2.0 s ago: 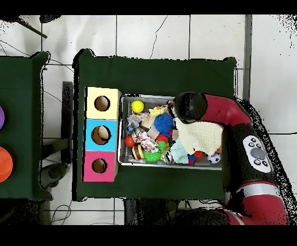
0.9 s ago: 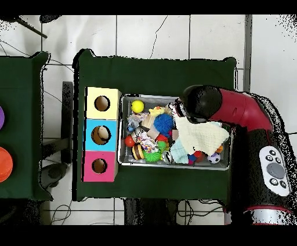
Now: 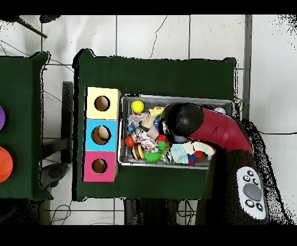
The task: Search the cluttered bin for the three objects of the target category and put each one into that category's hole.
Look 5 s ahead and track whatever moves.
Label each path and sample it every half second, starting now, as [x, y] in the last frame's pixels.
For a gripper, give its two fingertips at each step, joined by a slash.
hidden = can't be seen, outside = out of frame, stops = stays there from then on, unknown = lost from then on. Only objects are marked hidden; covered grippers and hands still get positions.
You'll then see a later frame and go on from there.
small tiger toy with string loop: [171, 124] [158, 137] [151, 151] [138, 164] [118, 178] [108, 186] [107, 190] [102, 199] [92, 210] [93, 206] [96, 196]
gripper: [172, 128]/[172, 128] [161, 144]/[161, 144] [153, 160]/[153, 160] [137, 174]/[137, 174] [118, 184]/[118, 184] [112, 188]/[113, 188] [113, 191]/[113, 191] [107, 203]/[107, 203] [97, 222]/[98, 222] [98, 214]/[98, 214] [101, 201]/[101, 201]

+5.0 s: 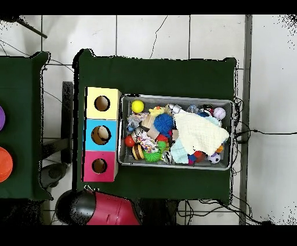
small tiger toy with string loop: [96, 196] [98, 191] [99, 188] [101, 187] [101, 186] [102, 186] [102, 185] [100, 185] [92, 181] [91, 174] [102, 166]
gripper: [101, 200]/[101, 200] [101, 195]/[102, 195] [102, 193]/[102, 193] [105, 190]/[105, 190] [104, 192]/[104, 192] [105, 190]/[105, 190] [104, 190]/[104, 190] [100, 189]/[100, 190] [95, 185]/[95, 185] [96, 176]/[96, 176] [106, 169]/[106, 169]

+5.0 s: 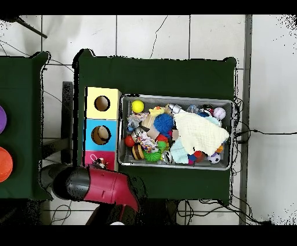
small tiger toy with string loop: [102, 166] [108, 161] [103, 160] [102, 161] [102, 161] [100, 164] [98, 168] stops
gripper: [104, 171]/[104, 171] [110, 164]/[110, 164] [106, 163]/[106, 163] [104, 164]/[104, 164] [104, 166]/[104, 166] [102, 171]/[102, 171] [100, 174]/[100, 174] [99, 176]/[99, 176] [94, 175]/[103, 178] [94, 175]/[104, 178] [99, 177]/[99, 177]

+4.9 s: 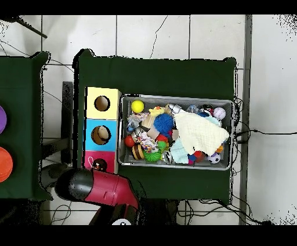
small tiger toy with string loop: [97, 169] [96, 169] [97, 167] [98, 164] stops
gripper: [98, 176]/[100, 177] [99, 177]/[99, 177] [99, 175]/[99, 175] [101, 168]/[101, 168] [103, 167]/[103, 167] [98, 166]/[108, 168] [97, 166]/[106, 168] [95, 167]/[104, 169] [94, 165]/[103, 168] [95, 164]/[104, 165] [94, 167]/[103, 168]

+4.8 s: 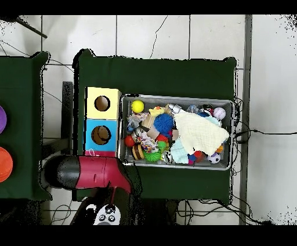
gripper: [95, 165]/[104, 166] [93, 167]/[103, 169] [99, 166]/[99, 166] [99, 165]/[99, 165] [102, 157]/[102, 157] [104, 153]/[104, 153] [104, 154]/[104, 154] [104, 158]/[104, 158] [102, 161]/[102, 161] stops

